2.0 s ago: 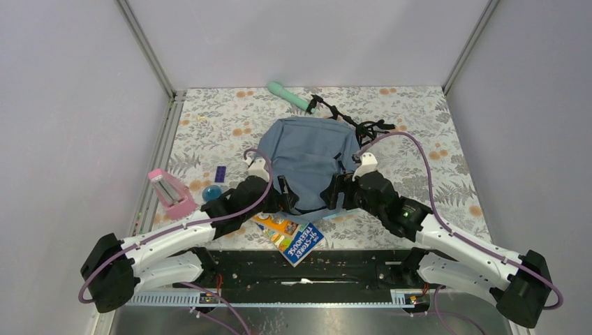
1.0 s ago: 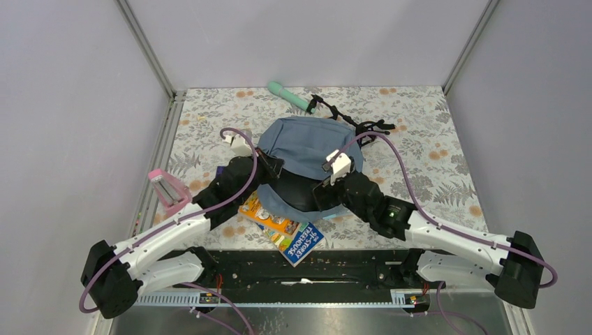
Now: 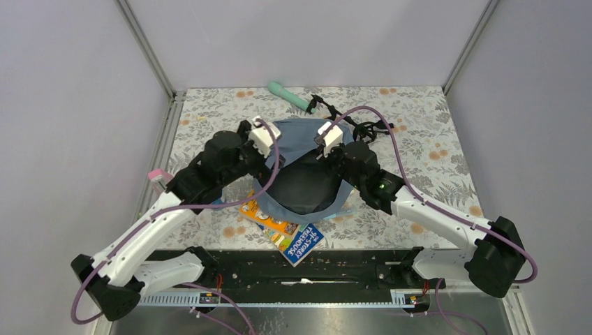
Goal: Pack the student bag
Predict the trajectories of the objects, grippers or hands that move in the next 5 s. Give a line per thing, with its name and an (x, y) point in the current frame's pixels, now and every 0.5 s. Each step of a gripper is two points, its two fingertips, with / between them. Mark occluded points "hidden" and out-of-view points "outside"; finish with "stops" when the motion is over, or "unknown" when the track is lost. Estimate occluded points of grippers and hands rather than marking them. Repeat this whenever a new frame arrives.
blue-grey backpack: (303, 169) (303, 169) (303, 169) (302, 169) (300, 169) (279, 159) (271, 159) (265, 159) stops
robot's left gripper: (260, 141)/(283, 163) (274, 147)/(292, 172) (287, 155)/(302, 177) (277, 149)/(277, 150) (275, 150)/(275, 150) (264, 132)/(264, 132) (252, 134)/(252, 134) (246, 136)/(246, 136) stops
robot's right gripper: (316, 152)/(316, 152) (314, 151)/(314, 151) (310, 151)/(310, 151) (324, 154)/(350, 149) (327, 186)/(347, 191) (316, 155)/(316, 155) (301, 138)/(301, 138) (303, 133)/(327, 131) (314, 205)/(332, 203) (307, 217)/(319, 220) (301, 215)/(311, 218)

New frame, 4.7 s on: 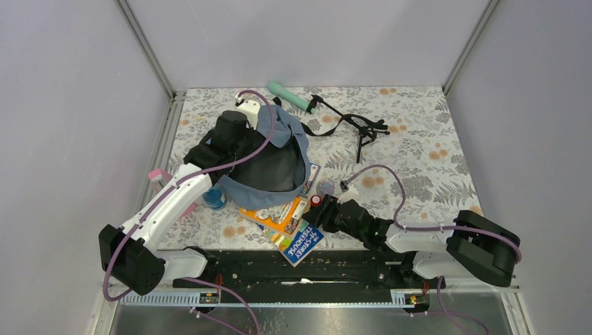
orange book: (274, 213) (273, 212) (272, 211) (271, 209) (280, 201) (300, 201) (305, 216) (306, 227) (303, 230) (303, 230) (311, 203)
robot's right gripper: (302, 215)/(312, 218) (296, 212)/(305, 215) (291, 205)/(300, 208) (290, 203)/(296, 205) (296, 192)/(300, 192) (318, 191)/(323, 191) (310, 192)/(316, 188) (303, 207)/(308, 203) (295, 206)/(299, 202) (294, 216)/(299, 211) (308, 199)/(313, 195)

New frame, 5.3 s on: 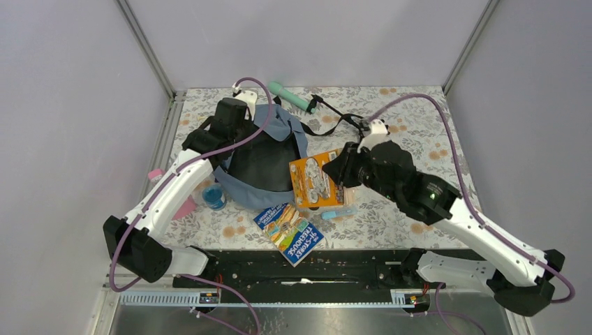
orange book: (316, 180) (304, 175) (295, 167) (285, 165) (277, 162) (271, 153) (269, 158) (270, 161) stops
robot's left gripper: (244, 136)/(245, 136) (246, 141)/(246, 141) (248, 143)/(249, 143) (249, 144)/(250, 144) stops
robot's right gripper: (323, 167)/(328, 166) (319, 166)/(322, 169) (313, 157)/(315, 161) (299, 175)/(302, 179) (289, 149)/(292, 152) (278, 141)/(281, 144) (272, 145)/(280, 151) (273, 152)/(291, 162) (272, 164)/(296, 165) (296, 174)/(320, 169) (314, 219)/(330, 225)

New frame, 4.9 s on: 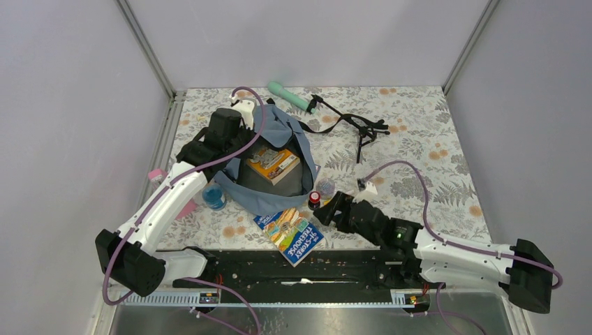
blue Treehouse book: (290, 233) (290, 233) (290, 233) (285, 231) (284, 226) (281, 220) (277, 216) (275, 214) (289, 210) (303, 204) (293, 186)
robot's right gripper: (314, 212)/(331, 217) (308, 239)/(322, 249) (299, 241)/(310, 252) (292, 241)/(300, 251) (295, 234)/(301, 239) (288, 225)/(297, 229) (277, 219)/(287, 224) (281, 218)/(285, 219) (299, 212)/(304, 212) (313, 199)/(319, 197) (303, 180)/(309, 178)

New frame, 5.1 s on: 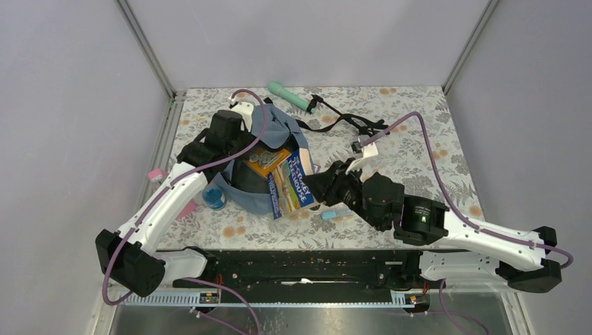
blue Treehouse book: (291, 184) (282, 168) (281, 174) (272, 177) (264, 183) (264, 182) (284, 170) (293, 161) (282, 159) (273, 159) (267, 161)
robot's left gripper: (244, 146)/(244, 146) (244, 146)/(244, 146) (244, 147)/(244, 147) (244, 147)/(244, 147) (243, 148)/(244, 148) (243, 148)/(243, 148) (246, 149)/(246, 149) (257, 150)/(257, 150) stops
robot's right gripper: (303, 177)/(309, 175) (292, 158)/(298, 158) (299, 167)/(303, 168) (289, 172)/(295, 173) (281, 182)/(290, 184) (276, 181)/(280, 183) (298, 173)/(301, 175) (306, 163)/(309, 166) (288, 160)/(292, 163) (273, 165)/(278, 168) (262, 161)/(268, 164)

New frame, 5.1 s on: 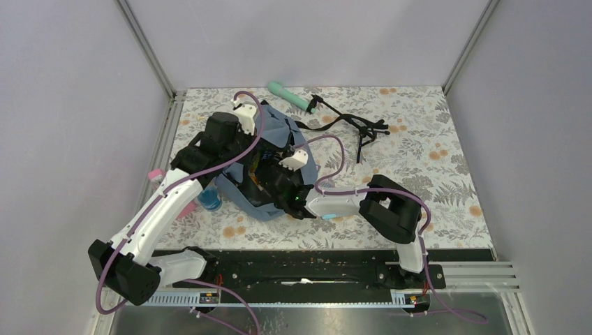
blue-grey backpack: (265, 163) (265, 163) (263, 163) (255, 161) (248, 162) (242, 163) stops
orange book: (267, 171) (267, 171) (264, 170) (257, 170) (249, 171) (243, 172) stops
blue Treehouse book: (266, 161) (264, 162) (261, 163) (254, 164) (248, 165) (242, 166) stops
small blue booklet: (302, 177) (302, 177) (302, 177) (301, 177) (300, 176) (300, 175) (299, 170) (298, 166) (297, 162) stops
robot's left gripper: (258, 150)/(258, 150) (256, 150)/(256, 150) (245, 145)/(245, 145) (218, 134)/(218, 134) (202, 130)/(202, 130) stops
robot's right gripper: (260, 161)/(269, 165) (260, 165)/(279, 167) (271, 160)/(293, 158) (318, 156)/(338, 156) (310, 177)/(327, 168) (294, 191)/(306, 175) (301, 195)/(311, 178) (309, 183)/(311, 180) (311, 176)/(311, 175) (307, 172)/(312, 166) (309, 169)/(309, 169)

